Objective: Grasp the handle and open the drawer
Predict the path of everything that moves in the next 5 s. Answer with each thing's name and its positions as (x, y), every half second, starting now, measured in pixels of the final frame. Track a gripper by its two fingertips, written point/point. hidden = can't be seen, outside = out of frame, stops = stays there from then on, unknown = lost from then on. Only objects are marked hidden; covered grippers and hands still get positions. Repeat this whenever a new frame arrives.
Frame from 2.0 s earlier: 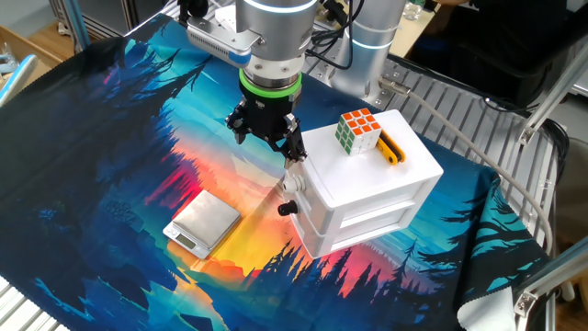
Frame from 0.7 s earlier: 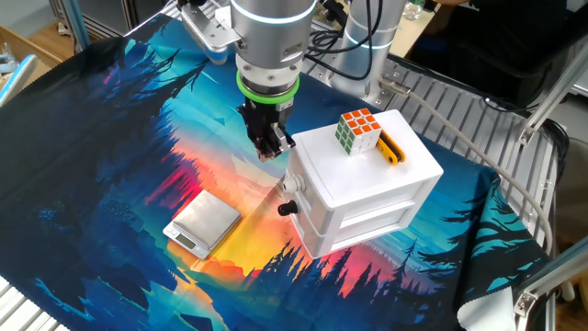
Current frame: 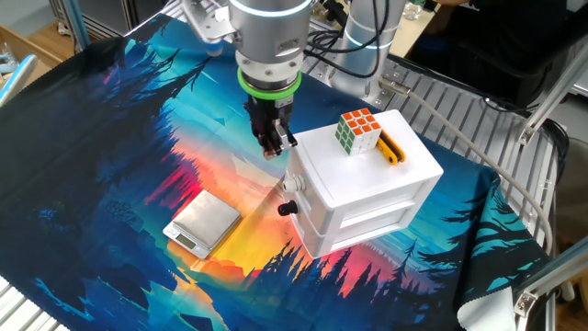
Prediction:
gripper: (268, 156)/(268, 156) (278, 158)/(276, 154) (286, 167)/(282, 158) (286, 182)/(282, 169) (289, 186)/(283, 168) (297, 192)/(291, 175) (297, 195)/(290, 177) (295, 198)/(288, 180) (293, 195)/(285, 178) (293, 196)/(286, 178) (291, 194)/(287, 183)

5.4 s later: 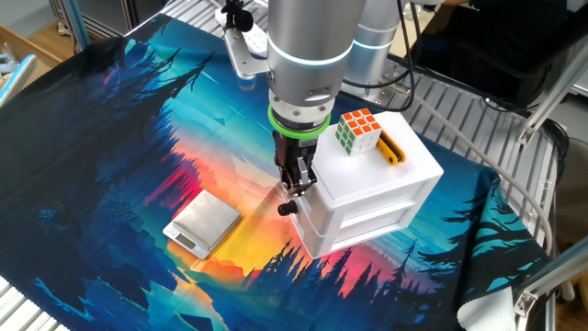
white drawer with white knob: (355, 179) (354, 180) (350, 181) (346, 182) (345, 183) (342, 184) (340, 184) (338, 185) (335, 185) (332, 185) (328, 186)
gripper: (292, 194)/(288, 184) (291, 194)/(287, 184) (284, 196)/(280, 186) (280, 197)/(276, 187) (277, 200)/(273, 190) (274, 204)/(270, 193) (270, 207)/(266, 196) (269, 206)/(265, 196) (267, 206)/(263, 195) (263, 207)/(259, 197) (259, 208)/(256, 198)

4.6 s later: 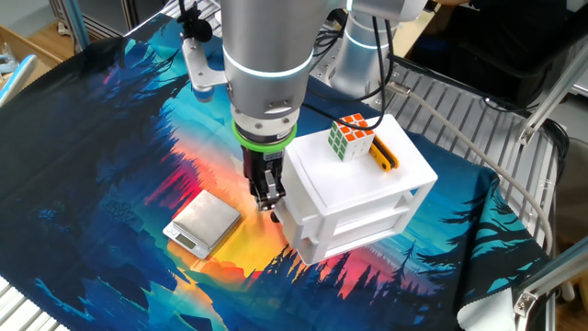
white drawer with white knob: (331, 186) (328, 186) (325, 187) (321, 188) (319, 188) (316, 189) (311, 189) (308, 190) (304, 191) (298, 192) (294, 193)
gripper: (262, 207)/(258, 197) (259, 208)/(255, 198) (256, 209)/(252, 198) (252, 209)/(248, 199) (250, 209)/(246, 199) (247, 211)/(243, 200) (242, 213)/(238, 202) (239, 214)/(235, 203) (233, 214)/(229, 203) (228, 215)/(225, 204) (223, 217)/(219, 206)

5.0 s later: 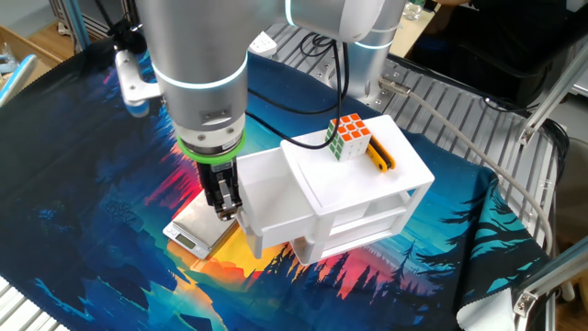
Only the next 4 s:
white drawer with white knob: (294, 193) (292, 192) (291, 191) (288, 191) (286, 190) stops
gripper: (223, 216)/(219, 205) (221, 216)/(217, 205) (220, 213)/(216, 202) (217, 212)/(214, 201) (212, 208)/(209, 197) (210, 208)/(208, 197) (210, 209)/(209, 196) (219, 214)/(218, 186) (231, 205)/(222, 165)

